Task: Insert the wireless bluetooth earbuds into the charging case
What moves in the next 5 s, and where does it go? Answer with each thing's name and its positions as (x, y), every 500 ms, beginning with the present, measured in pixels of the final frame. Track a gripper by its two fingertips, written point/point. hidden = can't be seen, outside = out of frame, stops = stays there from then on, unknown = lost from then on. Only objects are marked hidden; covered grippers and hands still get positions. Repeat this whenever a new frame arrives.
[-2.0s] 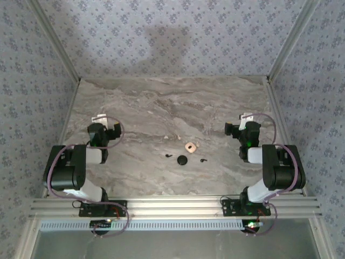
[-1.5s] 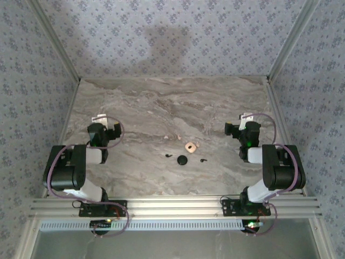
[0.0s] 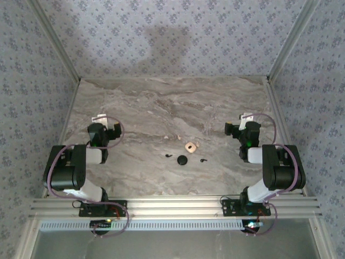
pink charging case: (190, 147) (190, 147) (190, 147) (190, 147) (190, 147) (190, 147) (190, 147) (190, 147) (190, 147) hidden (175, 142)
robot's left gripper: (97, 126)/(115, 123) (98, 126)/(115, 124) (114, 111)/(130, 113) (144, 122)/(157, 126) (177, 135)/(187, 141) (183, 138)/(194, 145) (184, 145)/(194, 152) (184, 146)/(195, 153) (185, 146)/(194, 152) (182, 148)/(188, 154) (172, 141)/(177, 148)
robot's right gripper: (230, 123)/(248, 123) (230, 123)/(248, 124) (225, 113)/(244, 117) (222, 128)/(237, 138) (231, 131)/(241, 143) (230, 131)/(240, 144) (230, 132)/(240, 145) (230, 133)/(240, 145) (230, 133)/(240, 145) (230, 133)/(239, 144) (214, 132)/(221, 138)

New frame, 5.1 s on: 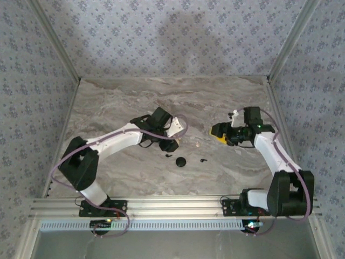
pink charging case: (175, 142) (177, 142) (179, 142) (180, 142) (180, 141) (188, 136) (191, 135) (183, 141) (178, 143) stops
robot's left gripper: (171, 140)/(176, 147) (177, 140)/(180, 149) (178, 139)/(180, 148) (179, 138)/(181, 147) (180, 138)/(183, 149) (171, 126)/(177, 142) (169, 127)/(170, 141) (170, 135)/(168, 148) (174, 140)/(171, 151) (174, 143)/(172, 149) (173, 144)/(172, 148)
robot's right gripper: (210, 133)/(216, 138) (189, 137)/(194, 139) (180, 140)/(186, 142) (179, 142)/(183, 143) (180, 143)/(182, 143) (188, 137)/(190, 136) (192, 137)/(194, 134) (185, 145)/(185, 141) (180, 147)/(180, 143) stops

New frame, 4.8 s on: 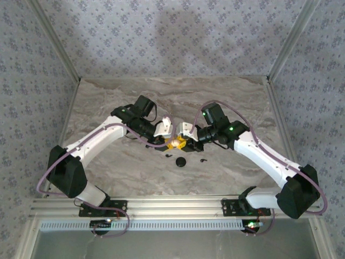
pink charging case: (176, 143) (176, 142) (176, 140) (177, 140) (177, 139) stops
robot's left gripper: (174, 143)/(172, 149) (174, 143)/(173, 147) (175, 141)/(173, 148) (175, 140)/(174, 147) (175, 140)/(174, 144) (176, 139)/(176, 142) (176, 138)/(176, 141) (176, 137)/(176, 140) (176, 135)/(175, 143) stops
robot's right gripper: (178, 147)/(177, 142) (178, 146)/(178, 141) (178, 144)/(179, 140) (178, 143)/(179, 139) (179, 144)/(179, 138) (181, 143)/(183, 135) (182, 143)/(183, 135) stops

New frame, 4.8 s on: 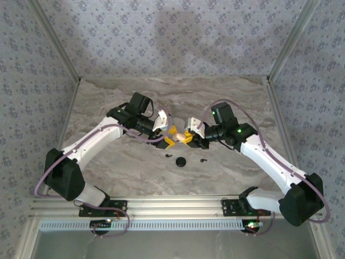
pink charging case: (180, 138) (179, 138) (179, 138) (180, 138) (180, 139) (176, 136) (168, 131) (161, 129) (154, 126) stops
robot's left gripper: (176, 134)/(174, 145) (176, 136)/(175, 144) (176, 138)/(175, 142) (176, 138)/(176, 141) (176, 139)/(175, 142) (173, 138)/(173, 142) (164, 134)/(165, 136) (154, 129)/(156, 132) (151, 129)/(153, 131) stops
robot's right gripper: (183, 142)/(184, 138) (183, 142)/(183, 138) (182, 143)/(182, 139) (182, 141)/(183, 134) (185, 134)/(187, 126) (188, 130)/(190, 122) (191, 126)/(196, 123) (186, 125)/(192, 124) (176, 130)/(184, 128) (171, 135)/(178, 133) (169, 135)/(176, 134)

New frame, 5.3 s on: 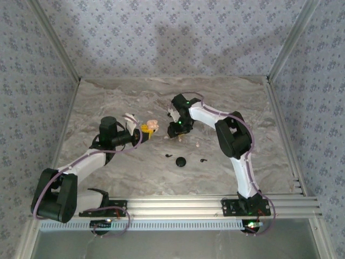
pink charging case: (153, 125) (153, 126) (152, 126) (152, 126) (152, 126) (152, 126) (152, 126) (152, 126) (156, 129) (165, 127) (172, 121)
robot's left gripper: (150, 129)/(152, 131) (150, 129)/(152, 131) (150, 130)/(152, 132) (150, 130)/(152, 132) (150, 130)/(152, 132) (150, 130)/(151, 132) (150, 130)/(151, 132) (150, 130)/(151, 132) (153, 132)/(154, 134) (163, 131)/(165, 133) (170, 124)/(172, 127)
robot's right gripper: (172, 137)/(178, 135) (179, 141)/(187, 139) (178, 139)/(185, 136) (180, 144)/(186, 142) (179, 139)/(185, 137) (178, 139)/(184, 136) (178, 143)/(183, 140) (180, 143)/(183, 140) (181, 139)/(184, 137) (187, 119)/(190, 118) (186, 109)/(190, 109)

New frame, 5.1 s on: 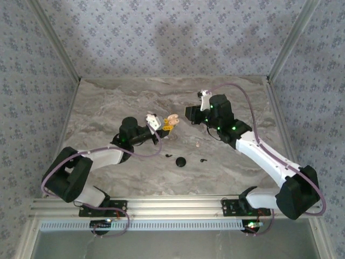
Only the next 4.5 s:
robot's right gripper: (185, 109)/(189, 109) (177, 111)/(180, 111) (174, 112)/(176, 112) (172, 113)/(175, 112) (171, 113)/(173, 112) (171, 113)/(173, 112) (173, 114)/(175, 113) (176, 113)/(178, 112) (176, 112)/(178, 112) (173, 114)/(175, 113)

